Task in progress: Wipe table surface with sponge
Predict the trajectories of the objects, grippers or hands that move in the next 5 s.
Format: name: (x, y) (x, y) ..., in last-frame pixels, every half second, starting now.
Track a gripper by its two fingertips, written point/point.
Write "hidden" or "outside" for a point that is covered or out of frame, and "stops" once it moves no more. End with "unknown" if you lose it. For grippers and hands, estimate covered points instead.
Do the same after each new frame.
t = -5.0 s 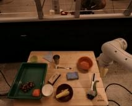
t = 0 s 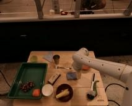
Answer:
robot's right gripper: (78, 79)/(72, 68) (77, 80)/(72, 68) (77, 80)/(71, 69) (76, 80)/(71, 69) (76, 80)/(70, 69) (75, 80)/(70, 69) (75, 80)/(70, 69) (75, 80)/(70, 69) (75, 80)/(70, 70) (74, 78)/(71, 72) (74, 75)/(74, 74)

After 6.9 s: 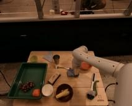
blue sponge: (73, 73) (72, 77) (73, 79) (76, 76) (73, 74) (71, 76) (77, 78) (76, 74) (70, 74) (72, 79) (77, 78)
robot's right gripper: (74, 72)/(73, 71) (69, 75)/(69, 74) (75, 78)/(75, 78) (78, 73)/(77, 73) (73, 72)/(72, 71) (71, 77)/(70, 76) (78, 78)/(78, 77) (77, 72)/(76, 72) (71, 72)/(71, 71) (72, 77)/(72, 76) (78, 76)/(77, 75)

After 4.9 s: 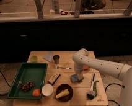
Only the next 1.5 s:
blue sponge: (77, 78) (77, 74) (77, 76) (77, 79)
robot's right gripper: (77, 77)/(77, 76) (77, 72)/(76, 72) (71, 73)/(70, 72) (74, 78)/(74, 77)

